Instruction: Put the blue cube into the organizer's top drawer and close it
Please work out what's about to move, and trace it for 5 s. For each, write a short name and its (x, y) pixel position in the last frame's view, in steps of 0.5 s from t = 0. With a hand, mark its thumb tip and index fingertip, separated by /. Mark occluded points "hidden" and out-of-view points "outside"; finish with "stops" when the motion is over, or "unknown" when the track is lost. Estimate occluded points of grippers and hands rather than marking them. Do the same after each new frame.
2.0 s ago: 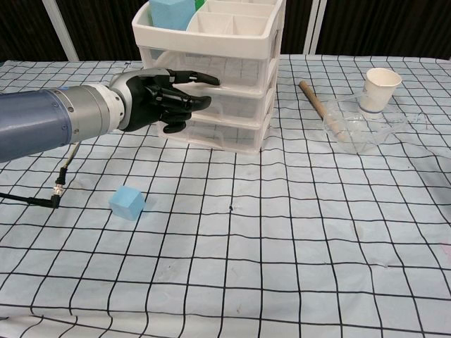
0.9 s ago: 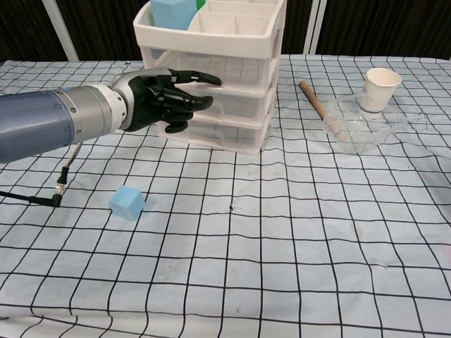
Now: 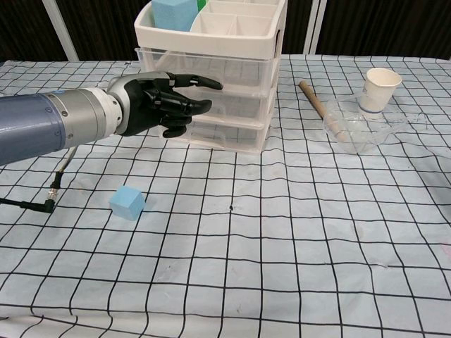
clear plastic drawer: (213, 60) (209, 64) (209, 64) (209, 64) (209, 64) (207, 66) (200, 75) (196, 80) stops
black and silver robot hand: (211, 104)/(222, 88) (199, 106)/(214, 91) (174, 125)/(190, 95) (161, 105)/(185, 67) (157, 84)/(179, 50) (156, 86)/(174, 68) (150, 91)/(164, 83) (149, 97)/(169, 71) (116, 95)/(140, 45) (25, 132)/(54, 91) (25, 179)/(52, 149)

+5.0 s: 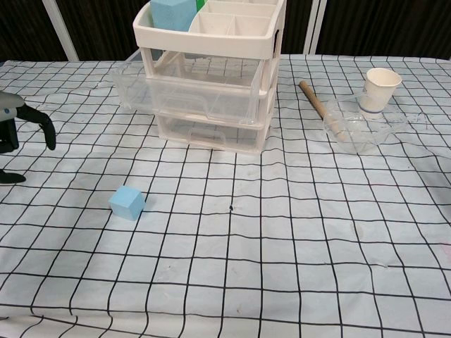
small blue cube: (128, 203) (128, 203) (130, 201) (135, 189) (150, 139) (175, 68) (189, 43) (180, 85) (188, 89) stops
black and silver robot hand: (25, 179)/(52, 149) (73, 198)/(97, 170) (109, 206)/(128, 183) (123, 195)/(139, 176) (137, 145)/(154, 122) (163, 75)/(178, 48) (182, 47)/(191, 18) (179, 65)/(186, 38) (170, 60)/(168, 54) (155, 108)/(154, 104) (156, 146)/(154, 143)

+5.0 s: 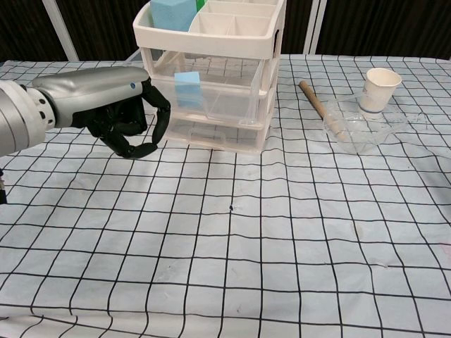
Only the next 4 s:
small blue cube: (188, 89) (188, 89) (188, 88) (195, 82) (197, 76) (202, 70) (206, 66) stops
clear plastic drawer: (196, 81) (196, 81) (197, 80) (202, 73) (205, 68) (210, 61) (213, 57) stops
black and silver robot hand: (156, 146)/(154, 143) (165, 156)/(164, 152) (189, 154)/(188, 150) (199, 139)/(198, 137) (202, 132)/(200, 130) (202, 118)/(201, 115) (207, 115)/(206, 112) (177, 111)/(176, 108) (18, 148)/(14, 127)

